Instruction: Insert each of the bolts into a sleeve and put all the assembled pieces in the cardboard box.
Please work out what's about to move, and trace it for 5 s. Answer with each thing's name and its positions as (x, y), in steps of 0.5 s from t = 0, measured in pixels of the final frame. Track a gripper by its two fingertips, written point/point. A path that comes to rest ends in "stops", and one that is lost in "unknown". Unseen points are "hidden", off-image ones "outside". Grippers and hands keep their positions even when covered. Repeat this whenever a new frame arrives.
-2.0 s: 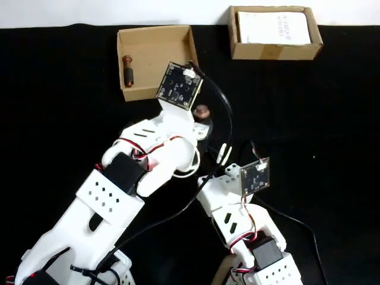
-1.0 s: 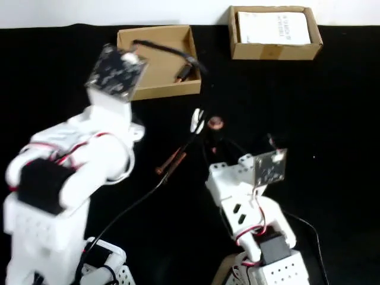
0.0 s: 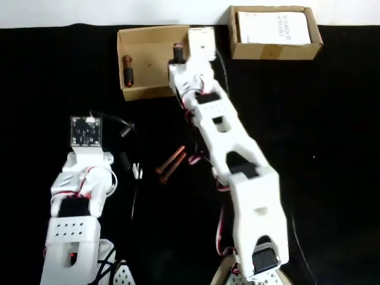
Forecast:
copper bolt: (178, 61) hidden (164, 65) (166, 67) (169, 70) (169, 70) (169, 70) (169, 70) hidden hidden hidden
black sleeve: (178, 56) hidden (169, 62) (171, 64) (174, 67) (174, 67) (174, 67) (174, 67) hidden hidden hidden
left gripper: (94, 149)/(103, 150) (96, 158)/(104, 159) (92, 162)/(100, 162) (68, 167)/(75, 165) (31, 172)/(37, 167) (32, 176)/(37, 172) (32, 176)/(37, 172) (32, 176)/(37, 172) (45, 170)/(51, 166) (58, 165)/(64, 161) (75, 160)/(83, 158)
right gripper: (172, 62)/(185, 61) (169, 59)/(184, 58) (169, 61)/(184, 59) (150, 97)/(164, 93) (119, 158)/(132, 149) (122, 164)/(136, 154) (113, 162)/(128, 152) (119, 162)/(131, 158) (132, 144)/(144, 141) (145, 127)/(157, 124) (163, 120)/(176, 117)

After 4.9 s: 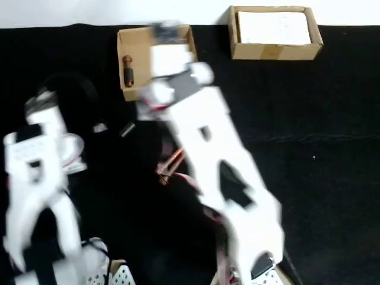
copper bolt: (170, 160) (170, 160) (170, 160) (170, 160) (168, 158) (164, 148) (154, 142) stops
left gripper: (67, 160)/(74, 157) (108, 158)/(118, 161) (150, 155)/(163, 165) (160, 157)/(171, 167) (161, 158)/(167, 165) (157, 148)/(162, 155) (147, 137)/(149, 146) (146, 136)/(150, 145) (142, 135)/(153, 140) (139, 138)/(154, 135) (140, 142)/(153, 136)
right gripper: (154, 114)/(167, 111) (200, 143)/(212, 143) (246, 171)/(258, 174) (255, 177)/(266, 181) stops

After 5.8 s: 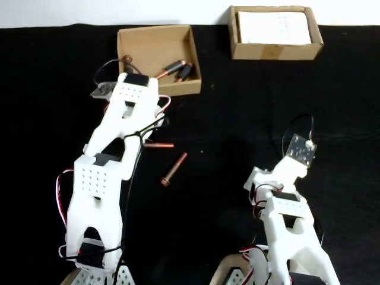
copper bolt: (154, 145) (147, 152) (141, 157) hidden hidden hidden (138, 121) (145, 113) (193, 107) (213, 98) (211, 98)
black sleeve: hidden hidden hidden hidden hidden hidden (273, 154) (233, 149) (219, 135) (217, 132) (217, 132)
left gripper: (141, 148)/(151, 139) (139, 148)/(148, 145) (138, 148)/(146, 149) (140, 147)/(147, 151) (140, 144)/(147, 147) (137, 128)/(145, 132) (135, 113)/(143, 116) (141, 103)/(150, 107) (190, 100)/(199, 106) (210, 91)/(219, 96) (208, 90)/(217, 94)
right gripper: (255, 178)/(266, 183) (255, 178)/(266, 183) (255, 178)/(266, 183) (255, 178)/(266, 183) (256, 176)/(267, 182) (260, 166)/(273, 172) (265, 156)/(278, 162) (226, 150)/(240, 150) (213, 138)/(226, 135) (211, 136)/(224, 132) (210, 136)/(224, 132)

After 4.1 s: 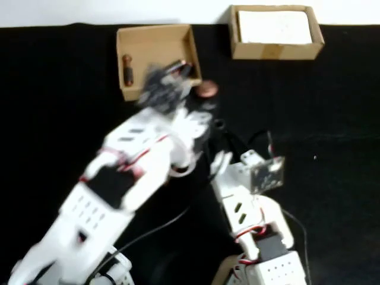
copper bolt: (205, 106) (216, 96) (210, 98) (209, 99) (211, 100) (214, 105) (216, 115) (216, 127) (214, 122) (210, 93) (206, 63)
black sleeve: (218, 132) (217, 132) (217, 132) (217, 132) (217, 132) (217, 132) (217, 132) (217, 132) (215, 120) (210, 90) (206, 59)
left gripper: (202, 100)/(210, 106) (213, 88)/(221, 93) (207, 90)/(216, 94) (206, 91)/(215, 96) (208, 93)/(217, 97) (211, 97)/(219, 102) (213, 107)/(222, 112) (211, 115)/(224, 126) (189, 122)/(207, 139) (142, 133)/(156, 142) (95, 144)/(105, 146)
right gripper: (212, 135)/(226, 131) (210, 136)/(224, 132) (210, 136)/(224, 132) (210, 136)/(224, 132) (210, 136)/(224, 132) (210, 136)/(224, 132) (210, 136)/(224, 132) (210, 136)/(224, 132) (208, 124)/(222, 120) (204, 94)/(217, 91) (199, 64)/(213, 62)

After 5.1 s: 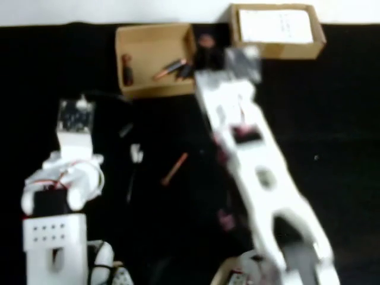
copper bolt: (205, 57) hidden hidden hidden (159, 66) (154, 62) stops
black sleeve: (205, 53) hidden hidden hidden (162, 59) (156, 57) stops
black sleeve: (126, 129) (126, 129) (126, 129) (126, 129) (126, 129) (126, 129) hidden hidden (129, 147) (129, 147) hidden
left gripper: (85, 146)/(95, 147) (87, 152)/(97, 152) (89, 157)/(98, 158) (91, 163)/(100, 164) (71, 163)/(80, 162) (52, 169)/(59, 165) (58, 171)/(64, 166) (59, 171)/(65, 166) (59, 170)/(65, 166) (59, 170)/(65, 166) (54, 173)/(60, 168)
right gripper: (198, 58)/(212, 56) (189, 57)/(202, 56) (180, 56)/(193, 56) (170, 55)/(183, 56) (164, 56)/(176, 54) (123, 105)/(139, 103) (122, 123)/(137, 122) (123, 129)/(138, 128) (128, 139)/(140, 137) (135, 136)/(145, 128) (135, 139)/(142, 129)

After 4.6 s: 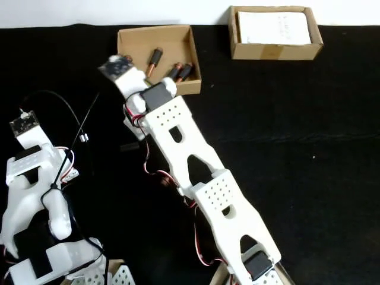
left gripper: (59, 170)/(65, 166) (53, 174)/(59, 169) (46, 177)/(52, 172) (43, 179)/(48, 173) (43, 179)/(48, 173) (43, 179)/(48, 173) (43, 179)/(48, 173) (51, 176)/(57, 171) (81, 166)/(88, 163) (110, 166)/(119, 167) (140, 167)/(150, 171)
right gripper: (136, 134)/(147, 125) (134, 140)/(141, 129) (133, 146)/(136, 134) (132, 151)/(132, 137) (131, 154)/(131, 141) (130, 153)/(129, 142) (137, 157)/(137, 146) (193, 122)/(201, 113) (244, 141)/(254, 133) (249, 154)/(259, 149) (253, 167)/(265, 165)

